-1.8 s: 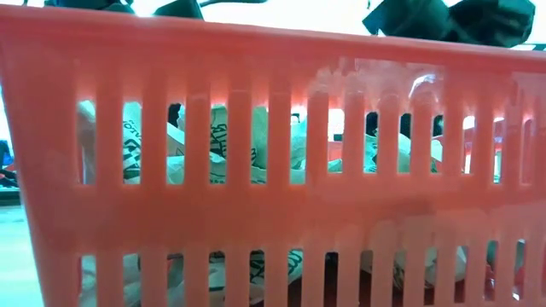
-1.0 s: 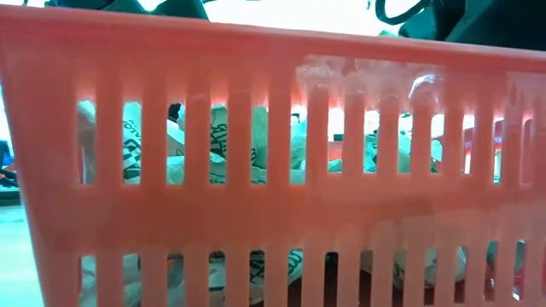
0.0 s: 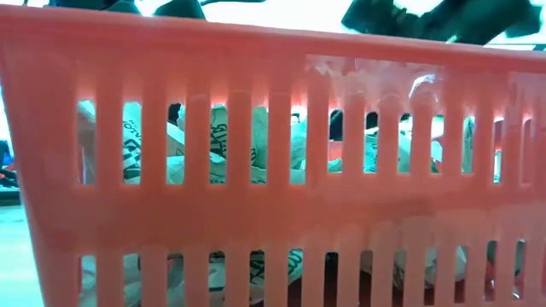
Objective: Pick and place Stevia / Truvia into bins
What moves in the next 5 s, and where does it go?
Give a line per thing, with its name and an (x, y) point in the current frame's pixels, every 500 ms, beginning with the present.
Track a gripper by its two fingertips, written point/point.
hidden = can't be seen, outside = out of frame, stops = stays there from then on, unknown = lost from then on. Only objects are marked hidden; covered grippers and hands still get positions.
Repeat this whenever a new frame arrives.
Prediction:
white sweetener packet: hidden hidden hidden hidden hidden hidden hidden hidden hidden (336, 135) (352, 135)
right gripper: (331, 138)/(375, 136) (331, 142)/(373, 142) (331, 147)/(371, 147) (331, 150)/(370, 151) (329, 152)/(368, 152) (321, 153)/(355, 154) (314, 154)/(342, 155) (317, 156)/(331, 157) (317, 154)/(328, 155) (326, 132)/(336, 133) (334, 118)/(354, 119)

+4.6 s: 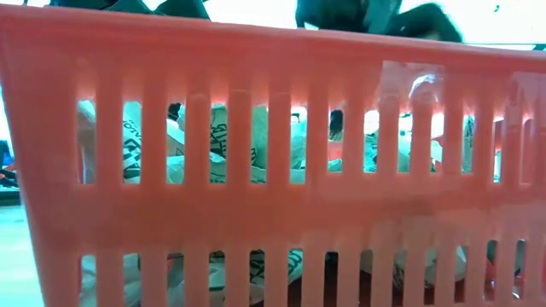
white sweetener packet: (336, 135) (356, 135) (375, 135) (390, 135) (387, 136) stops
left gripper: (179, 138)/(194, 136) (182, 134)/(196, 132) (184, 129)/(199, 127) (189, 120)/(203, 119) (202, 95)/(218, 94) (194, 68)/(211, 67) (147, 56)/(165, 54) (111, 55)/(130, 53) (84, 61)/(102, 60) (70, 67)/(89, 65) (55, 72)/(74, 71)
right gripper: (328, 126)/(338, 128) (336, 116)/(358, 117) (343, 106)/(378, 107) (350, 98)/(394, 98) outside outside (431, 81)/(461, 87) (440, 86)/(468, 92) (455, 95)/(481, 101) (471, 103)/(497, 108) (485, 109)/(509, 113)

